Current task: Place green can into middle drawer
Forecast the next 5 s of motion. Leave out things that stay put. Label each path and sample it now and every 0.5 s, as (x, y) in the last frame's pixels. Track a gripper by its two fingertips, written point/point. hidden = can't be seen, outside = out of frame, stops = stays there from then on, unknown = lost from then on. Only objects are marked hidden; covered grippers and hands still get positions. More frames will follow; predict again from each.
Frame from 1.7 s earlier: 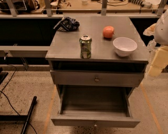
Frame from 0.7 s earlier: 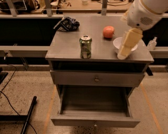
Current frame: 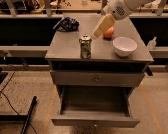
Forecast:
green can: (86, 47) (86, 47) (86, 47) (86, 47) (86, 47) (86, 47) (86, 47) (88, 45) (93, 40) (99, 38) (104, 44)
robot gripper with yellow fingers: (93, 37)/(103, 10) (85, 34)/(98, 11) (82, 36)/(93, 16) (80, 39)/(91, 19) (79, 41)/(88, 24) (79, 43)/(86, 30) (78, 44)/(84, 35) (82, 43)/(86, 34) (87, 39)/(91, 28) (93, 37)/(96, 25) (98, 44)/(100, 31)

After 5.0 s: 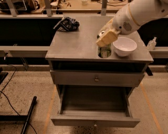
green can: (104, 44) (112, 59) (120, 74) (118, 80) (115, 91) (111, 94) (104, 99) (98, 103) (96, 103) (95, 102) (95, 101)
robot gripper with yellow fingers: (98, 44)/(100, 31) (105, 59)/(109, 47) (112, 74)/(117, 62) (111, 79)/(115, 68) (110, 91)/(114, 81) (106, 94)/(110, 84) (100, 99)/(104, 90) (94, 104)/(98, 95) (92, 104)/(96, 95) (91, 103)/(95, 94) (91, 102)/(94, 94)

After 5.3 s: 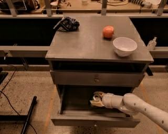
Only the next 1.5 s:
robot gripper with yellow fingers: (90, 102)/(94, 93) (90, 105)/(95, 93) (90, 111)/(99, 89) (96, 110)/(107, 89)

